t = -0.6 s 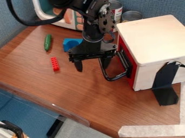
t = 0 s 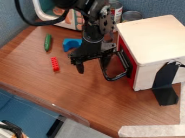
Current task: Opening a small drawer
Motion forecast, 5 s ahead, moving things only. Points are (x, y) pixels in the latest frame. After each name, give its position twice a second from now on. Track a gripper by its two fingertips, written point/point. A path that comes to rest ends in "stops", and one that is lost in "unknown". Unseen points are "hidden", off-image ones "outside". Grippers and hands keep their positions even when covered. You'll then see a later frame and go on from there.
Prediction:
wooden drawer with red front and black handle: (144, 56) (144, 56) (144, 56) (144, 56) (144, 56) (137, 58) (128, 59) (120, 61) (112, 65) (106, 66) (103, 65)
purple toy eggplant: hidden hidden hidden hidden hidden hidden (123, 48) (114, 50) (104, 54) (99, 54) (96, 54)
blue cloth: hidden hidden hidden hidden hidden hidden hidden (128, 53) (118, 56) (113, 56) (110, 56)
black robot gripper: (81, 73)/(105, 68) (87, 74)/(108, 68) (92, 74)/(111, 68) (97, 74)/(112, 69) (99, 71)/(107, 69) (92, 69)/(99, 66) (83, 68)/(90, 65) (74, 70)/(81, 67) (64, 73)/(72, 70) (58, 73)/(66, 70) (54, 71)/(63, 69)

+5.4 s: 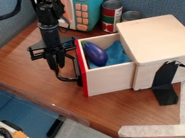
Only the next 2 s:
wooden drawer with red front and black handle: (101, 65) (95, 64) (91, 64) stops
purple toy eggplant: (95, 54) (89, 53) (86, 53) stops
blue cloth: (109, 56) (103, 56) (99, 55) stops
black robot gripper: (53, 70)/(62, 68) (45, 64)/(57, 59) (37, 48)/(62, 38) (30, 21)/(58, 13) (29, 18)/(59, 9)

